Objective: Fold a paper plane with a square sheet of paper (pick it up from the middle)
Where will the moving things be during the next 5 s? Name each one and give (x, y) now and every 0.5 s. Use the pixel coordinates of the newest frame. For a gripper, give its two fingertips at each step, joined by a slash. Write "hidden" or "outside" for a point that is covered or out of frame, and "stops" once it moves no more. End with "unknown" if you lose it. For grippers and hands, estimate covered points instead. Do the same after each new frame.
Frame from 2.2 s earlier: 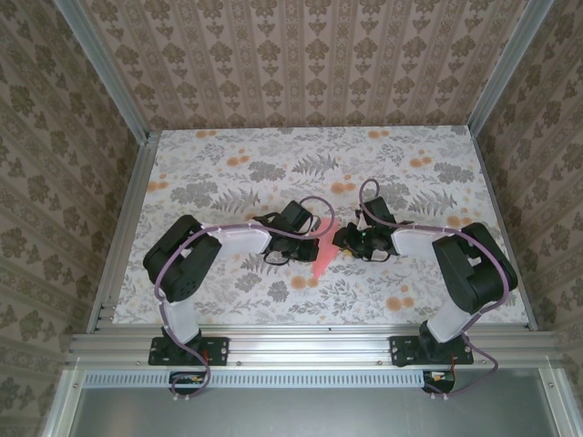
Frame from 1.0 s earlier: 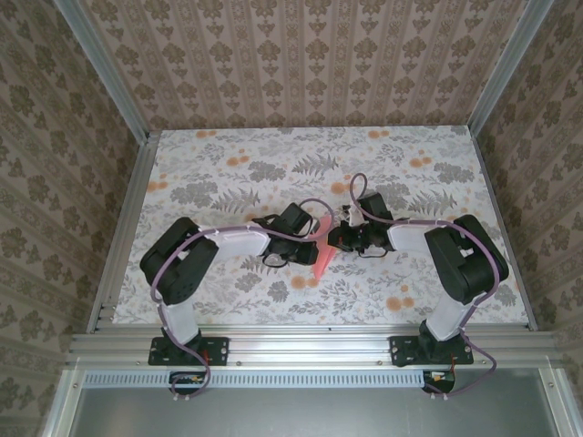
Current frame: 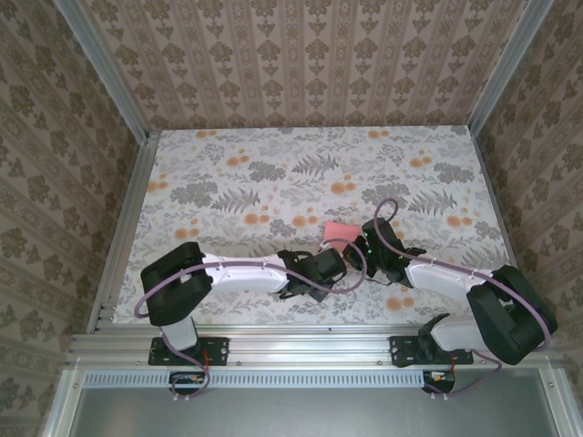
pink folded paper: (339, 245) (338, 245) (333, 249) (332, 249) (332, 249) (332, 249) (330, 248) (327, 247) (320, 242) (317, 239) (315, 239)
robot's left gripper: (313, 276)/(324, 284) (312, 271)/(322, 278) (308, 270)/(318, 279) (313, 267)/(324, 277) (317, 268)/(321, 272) (319, 270)/(319, 270) (314, 271)/(314, 271) (309, 269)/(309, 269) (305, 264)/(305, 264) stops
robot's right gripper: (343, 255)/(343, 255) (343, 254)/(343, 255) (337, 254)/(337, 255) (334, 252)/(334, 252) (334, 252)/(334, 252) (334, 252)/(336, 255) (335, 241)/(342, 247) (334, 243)/(340, 246) (330, 246)/(335, 248) (323, 244)/(326, 245) (325, 254)/(326, 255)

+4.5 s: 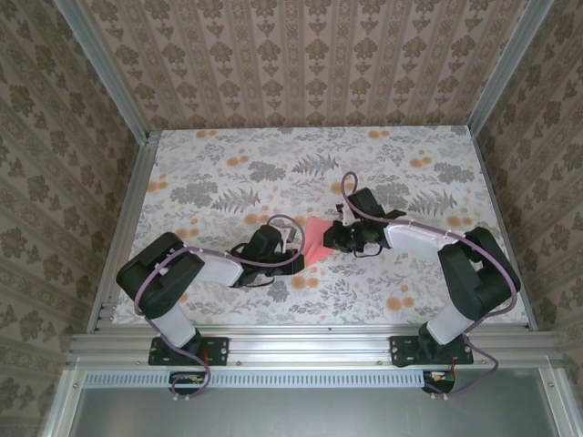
robot's right gripper: (323, 244)/(326, 245) (325, 254)/(326, 254) (327, 253)/(328, 254) (327, 253)/(328, 254) (325, 250)/(326, 250) (319, 247)/(320, 248) (320, 247)/(321, 247) (320, 247)/(321, 247) (319, 242)/(320, 242) (304, 243)/(305, 243) (305, 244)/(306, 244)

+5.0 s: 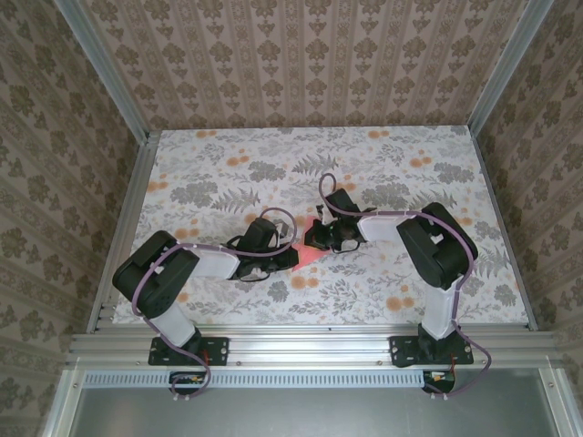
robot's right gripper: (305, 244)/(306, 244) (306, 245)/(306, 245) (306, 245)/(306, 245) (306, 245)/(306, 245) (306, 245)/(306, 245) (303, 252)/(303, 253) (311, 245)/(311, 246) (318, 237)/(319, 237) (321, 231)/(323, 232) (328, 221)/(329, 223) (337, 210)/(339, 211)

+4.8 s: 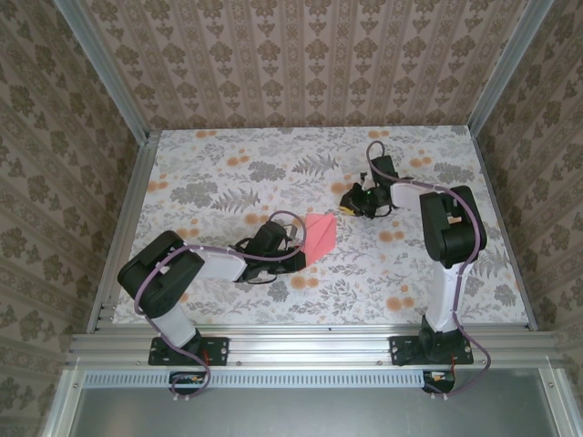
robot's left gripper: (304, 263)/(304, 263) (304, 263)/(305, 263) (300, 266)/(301, 266) (303, 270)/(303, 269) (301, 272)/(301, 272) (298, 246)/(301, 245) (304, 249)/(308, 249) (306, 258)/(309, 258) (311, 261)/(314, 261) (315, 262)/(317, 261) (316, 261)/(318, 261)
robot's right gripper: (339, 207)/(341, 208) (315, 231)/(317, 232) (315, 241)/(315, 241) (315, 240)/(315, 241) (315, 240)/(315, 240) (317, 224)/(324, 227) (333, 241)/(344, 247) (330, 242)/(341, 249) (324, 239)/(334, 246) (320, 238)/(329, 245) (318, 245)/(325, 251)

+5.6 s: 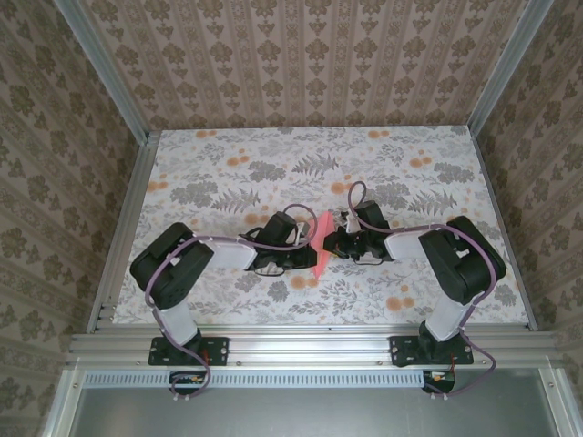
pink folded paper: (322, 242) (334, 219) (328, 236) (322, 253) (318, 262) (316, 260) (316, 259) (316, 259) (317, 259) (317, 251) (312, 249)
robot's left gripper: (314, 261)/(317, 261) (296, 241)/(304, 240) (247, 241)/(256, 238) (232, 245)/(242, 240) (236, 253)/(248, 247) (265, 259)/(277, 256) (284, 268)/(297, 266) (293, 270)/(308, 266) (304, 265)/(313, 261) (307, 252)/(308, 252) (304, 251)/(304, 251)
robot's right gripper: (321, 248)/(322, 249) (337, 229)/(338, 229) (366, 227)/(368, 226) (322, 260)/(326, 256) (298, 270)/(323, 258) (314, 264)/(318, 264) (322, 262)/(324, 263) (324, 264)/(326, 265) (323, 263)/(326, 264) (325, 257)/(330, 258) (315, 266)/(325, 258)

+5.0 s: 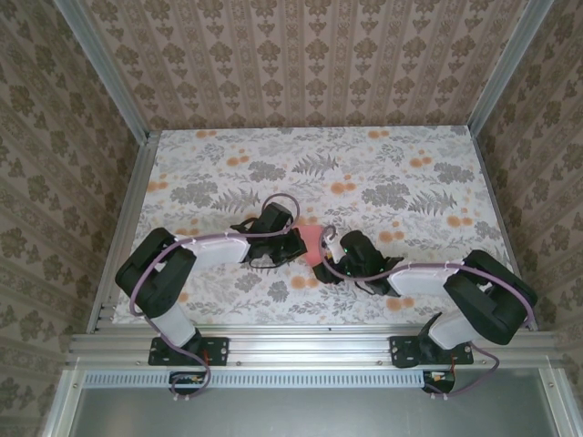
pink folded paper: (312, 249) (311, 249) (309, 249) (309, 249) (317, 244) (323, 240) (322, 244) (320, 248) stops
robot's left gripper: (304, 252)/(304, 252) (303, 253)/(303, 253) (303, 253)/(304, 252) (299, 255)/(306, 251) (286, 246)/(300, 238) (288, 249)/(303, 242) (298, 242)/(315, 233) (304, 243)/(312, 238) (307, 243)/(307, 243) stops
robot's right gripper: (315, 266)/(325, 259) (306, 273)/(317, 258) (313, 269)/(318, 261) (316, 265)/(316, 264) (323, 258)/(324, 258) (326, 257)/(326, 257) (325, 261)/(325, 261) (326, 266)/(327, 266) (321, 270)/(330, 263) (313, 275)/(325, 259) (317, 266)/(326, 256)

